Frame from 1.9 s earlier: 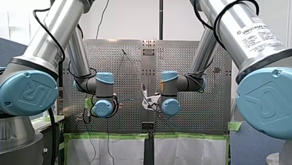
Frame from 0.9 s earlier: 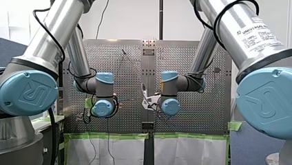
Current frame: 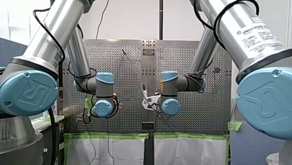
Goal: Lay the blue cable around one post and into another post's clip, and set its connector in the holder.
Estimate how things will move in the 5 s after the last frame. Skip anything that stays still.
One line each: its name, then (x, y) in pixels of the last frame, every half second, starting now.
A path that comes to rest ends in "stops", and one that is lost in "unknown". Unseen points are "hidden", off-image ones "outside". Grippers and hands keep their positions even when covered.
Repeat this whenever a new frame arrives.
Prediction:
thin blue cable: (108, 126) (108, 126) (108, 126) (108, 126) (107, 127) (107, 127) (109, 128) (110, 129) (114, 120) (115, 112) (114, 104)
robot's left gripper: (115, 100) (115, 100) (115, 100) (115, 101) (115, 101) (118, 108) (117, 115) (117, 112) (117, 102) (117, 85) (114, 68)
robot's right gripper: (158, 98) (158, 98) (158, 98) (159, 98) (161, 105) (161, 105) (161, 105) (159, 104) (160, 92) (158, 72) (158, 52)

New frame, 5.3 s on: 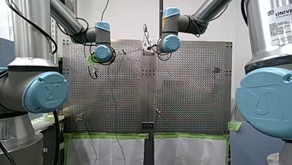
thin blue cable: (114, 99) (107, 93) (106, 94) (108, 93) (112, 93) (113, 94) stops
robot's left gripper: (111, 57) (105, 42) (108, 41) (111, 40) (112, 38) (114, 46) (114, 52) (116, 58) (117, 62) stops
robot's right gripper: (157, 48) (155, 49) (153, 58) (154, 61) (156, 55) (158, 50) (158, 46) (161, 43) (170, 37) (167, 35) (172, 43)

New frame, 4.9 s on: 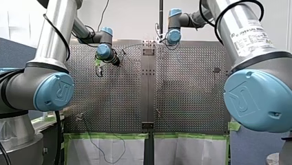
thin blue cable: (111, 95) (113, 96) (119, 96) (122, 97) (125, 98) (127, 100) stops
robot's right gripper: (170, 41) (176, 54) (180, 76) (183, 95) (188, 113) (195, 133) (202, 155) outside outside outside outside

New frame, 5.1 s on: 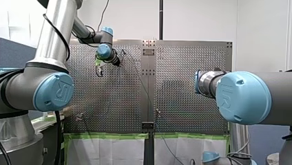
robot's left gripper: (119, 63) (119, 63) (119, 63) (120, 63) (121, 62) (118, 65) (119, 65) (118, 63) (117, 63) (117, 62) (121, 69)
robot's right gripper: outside outside (203, 156) (201, 144) (200, 130) (201, 117) (201, 104) (202, 91) (202, 100) (198, 106) (194, 104)

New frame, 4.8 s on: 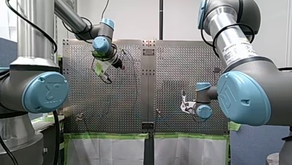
robot's left gripper: (119, 66) (122, 74) (127, 90) (137, 100) (141, 106) (141, 103) (144, 107) (149, 109) (149, 108) (139, 105) (136, 88)
robot's right gripper: (195, 104) (191, 104) (186, 99) (184, 97) (182, 98) (181, 97) stops

